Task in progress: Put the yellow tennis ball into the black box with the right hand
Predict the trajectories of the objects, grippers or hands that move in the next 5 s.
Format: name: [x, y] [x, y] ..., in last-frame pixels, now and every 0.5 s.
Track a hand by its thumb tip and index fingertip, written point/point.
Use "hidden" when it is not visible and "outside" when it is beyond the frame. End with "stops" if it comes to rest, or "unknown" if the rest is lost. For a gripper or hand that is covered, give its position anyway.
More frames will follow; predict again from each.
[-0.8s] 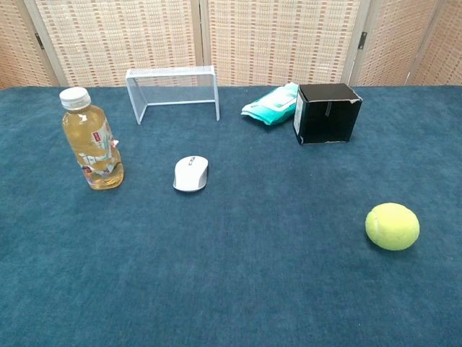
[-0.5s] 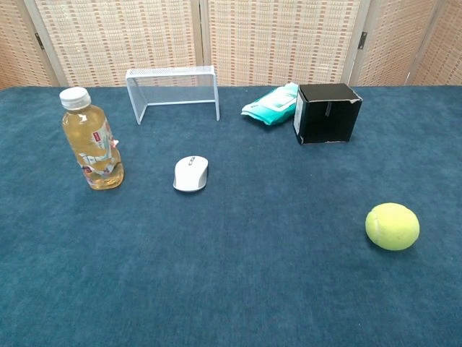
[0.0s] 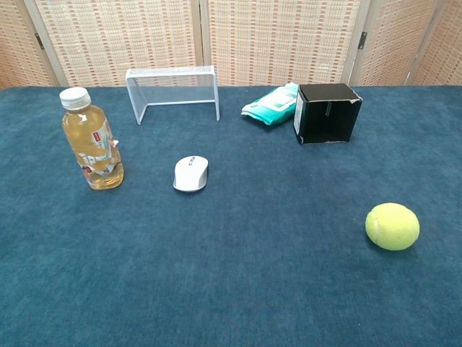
yellow tennis ball: [392, 226] [392, 226] [392, 226] [392, 226] [392, 226] [383, 213] [371, 195] [362, 181] [353, 169] [341, 155] [332, 144]
right robot hand: outside outside outside [461, 293]/[461, 286] [445, 287]/[440, 279] [419, 270]/[415, 261] [394, 247]/[391, 238] [378, 228]/[375, 218] [365, 210]/[362, 201] [351, 194]/[349, 186] [342, 179]/[340, 170]

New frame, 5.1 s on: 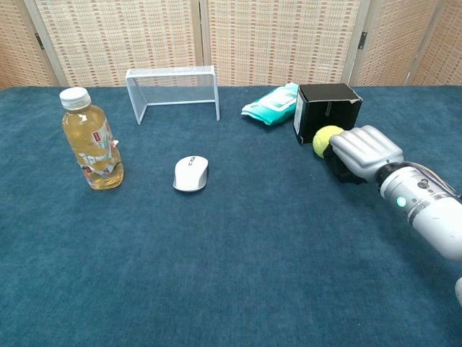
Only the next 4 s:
yellow tennis ball: [330, 142] [323, 140] [318, 121] stops
right robot hand: [340, 176]/[338, 167] [335, 163]/[333, 155] [334, 155]/[322, 145] [330, 155]/[313, 132] [328, 152]/[310, 129] [328, 149]/[310, 126] [327, 154]/[310, 130] [333, 158]/[315, 133] [377, 180]/[351, 135]

